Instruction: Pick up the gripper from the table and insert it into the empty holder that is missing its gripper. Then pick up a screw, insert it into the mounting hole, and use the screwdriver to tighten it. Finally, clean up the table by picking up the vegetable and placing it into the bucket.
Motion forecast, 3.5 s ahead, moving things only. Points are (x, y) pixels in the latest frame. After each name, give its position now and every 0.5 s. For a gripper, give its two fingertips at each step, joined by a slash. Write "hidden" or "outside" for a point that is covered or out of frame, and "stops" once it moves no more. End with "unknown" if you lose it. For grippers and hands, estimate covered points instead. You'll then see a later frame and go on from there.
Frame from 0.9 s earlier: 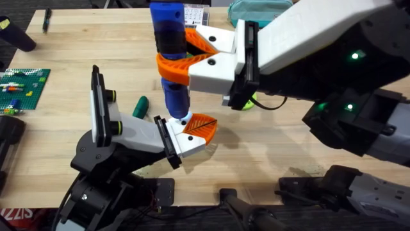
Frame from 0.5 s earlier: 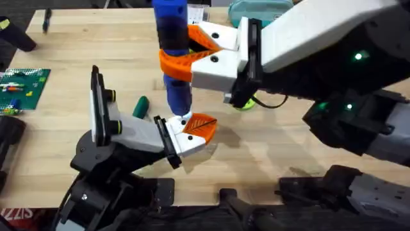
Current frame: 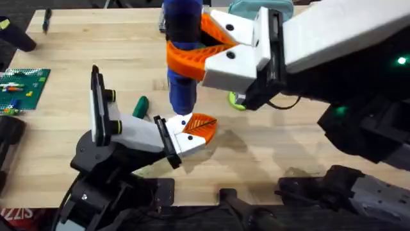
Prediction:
blue electric screwdriver: (183, 44) (181, 49) (179, 51) (177, 54) (175, 58) (175, 61) (177, 52) (181, 34)
right gripper: (168, 47)/(178, 21) (167, 53)/(176, 27) (165, 54)/(173, 28) (163, 56)/(171, 32) (162, 60)/(170, 36) (161, 62)/(169, 39) (162, 53)/(172, 27) (165, 35)/(178, 5)

